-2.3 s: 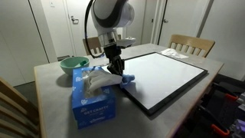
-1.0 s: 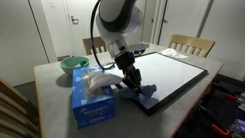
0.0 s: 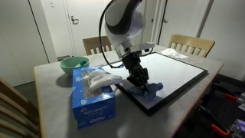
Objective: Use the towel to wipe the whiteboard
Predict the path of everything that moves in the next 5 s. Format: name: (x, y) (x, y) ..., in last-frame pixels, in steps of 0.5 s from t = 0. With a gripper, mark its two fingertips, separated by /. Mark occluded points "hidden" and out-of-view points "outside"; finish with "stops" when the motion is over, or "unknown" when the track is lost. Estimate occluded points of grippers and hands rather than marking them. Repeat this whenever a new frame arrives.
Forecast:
blue towel: (147, 90) (147, 90) (148, 89) (151, 88) (157, 86) (163, 84) (164, 84) (168, 80) (174, 77) (178, 76) (182, 73)
gripper: (148, 91)/(147, 93) (146, 89)/(144, 90) (148, 89)/(147, 90) (153, 90)/(151, 91) (161, 88)/(160, 89) (166, 86)/(164, 87) (166, 85)/(164, 86) (171, 81)/(169, 82) (178, 78)/(176, 80) (182, 77)/(179, 78) (184, 75)/(182, 76)

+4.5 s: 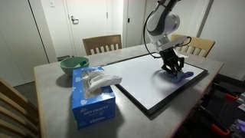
blue towel: (178, 76) (182, 74) (186, 72) (190, 70) (193, 69) (191, 66) (186, 63) (180, 61) (175, 59) (171, 58) (168, 57)
gripper: (182, 77)/(179, 78) (184, 75)/(182, 76) (188, 72)/(186, 73) (194, 70)/(192, 71) (196, 70)/(194, 71) (194, 65)/(192, 67) (187, 63)/(186, 64) (181, 61)/(180, 61) (176, 60)/(176, 61) (171, 58)/(170, 58) (168, 57)/(168, 57)

